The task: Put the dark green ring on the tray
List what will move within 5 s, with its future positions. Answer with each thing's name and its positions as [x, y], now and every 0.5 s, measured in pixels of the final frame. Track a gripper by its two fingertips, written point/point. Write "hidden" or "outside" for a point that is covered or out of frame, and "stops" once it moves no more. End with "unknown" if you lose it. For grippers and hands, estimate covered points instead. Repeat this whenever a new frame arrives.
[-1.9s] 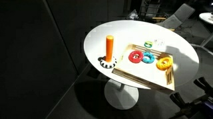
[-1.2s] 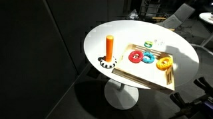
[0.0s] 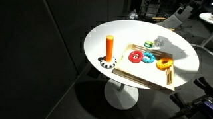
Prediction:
gripper: [192, 14]/[179, 14] [182, 21]/[171, 22] [181, 23]/[170, 23] [174, 31]/[163, 31] [167, 34]/[157, 35] [164, 38]/[154, 38] [160, 39]/[151, 39] [159, 39]/[150, 40] [159, 39]/[150, 40] [159, 40]/[150, 41] [159, 41]/[151, 42]

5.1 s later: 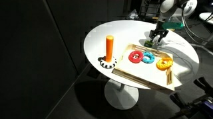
dark green ring: [148, 45] [148, 45] [148, 45] [148, 45] [148, 45] [148, 45] [148, 45] [148, 45] [147, 45] [146, 44] [145, 42]
light green ring: [149, 43] [150, 42] [149, 40] [147, 41] [147, 42] [147, 42] [147, 42] [147, 42] [146, 42] [146, 41] [145, 41]
gripper: [158, 42]/[151, 42] [157, 42]/[152, 42] [155, 39]/[151, 39] [152, 35]/[147, 35] [150, 33]/[144, 33] [154, 36]/[144, 37] [153, 42]/[143, 43] [153, 43]/[143, 44] [151, 43]/[142, 45] [149, 44]/[141, 45] [149, 43]/[142, 44]

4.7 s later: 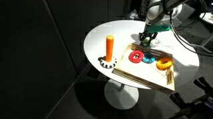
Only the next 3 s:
dark green ring: [145, 44] [145, 41] [144, 38] [143, 37] [144, 38] [147, 45] [149, 52]
gripper: [149, 43]/[142, 44] [149, 42]/[142, 43] [148, 37]/[140, 37] [146, 36]/[138, 36] [147, 36]/[140, 36] [154, 39]/[147, 39] [159, 39]/[149, 40]

